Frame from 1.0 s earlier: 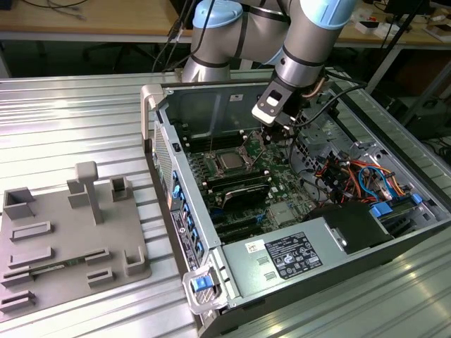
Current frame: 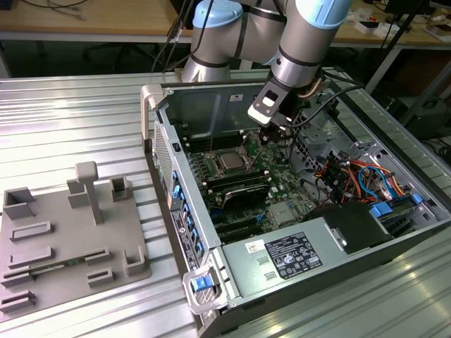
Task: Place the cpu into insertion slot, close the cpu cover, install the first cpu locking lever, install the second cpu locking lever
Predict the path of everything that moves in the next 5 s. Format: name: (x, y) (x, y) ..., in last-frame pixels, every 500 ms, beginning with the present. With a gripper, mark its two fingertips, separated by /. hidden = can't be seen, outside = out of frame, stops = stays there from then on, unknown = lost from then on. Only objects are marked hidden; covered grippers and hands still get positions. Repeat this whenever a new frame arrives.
metal CPU socket cover: (251, 146) (250, 146) (248, 146) (247, 146) (245, 146) (238, 152) (231, 159) stops
gripper: (263, 140)/(263, 140) (262, 140)/(262, 140) (261, 140)/(261, 140) (259, 141)/(259, 141) (258, 141)/(258, 141) (257, 141)/(257, 141) (257, 141)/(257, 141) (257, 141)/(256, 141) (256, 141)/(256, 141) (253, 142)/(253, 142) (251, 142)/(251, 142)

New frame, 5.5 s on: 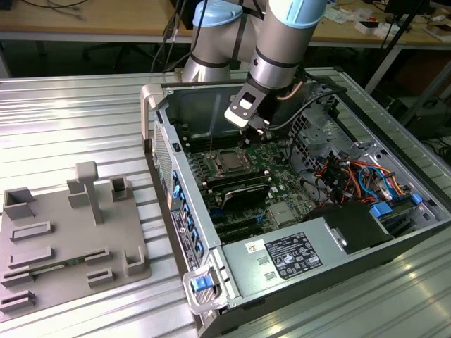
gripper: (247, 143)/(247, 143) (244, 144)/(244, 144) (239, 145)/(239, 145) (236, 146)/(236, 146) (232, 147)/(232, 146) (231, 147)/(231, 147) (231, 147)/(231, 147) (231, 147)/(231, 147) (230, 149)/(230, 148) (228, 151)/(228, 151) (226, 154)/(226, 153)

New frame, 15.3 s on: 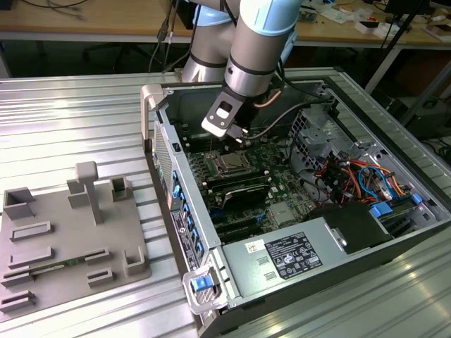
gripper: (226, 150)/(226, 150) (216, 151)/(216, 151) (215, 151)/(214, 150) (215, 148)/(215, 147) (215, 148)/(215, 147) (215, 148)/(215, 147) (215, 148)/(215, 147) (214, 148)/(214, 148) (213, 148)/(213, 148) (210, 148)/(210, 148) (209, 148)/(209, 148)

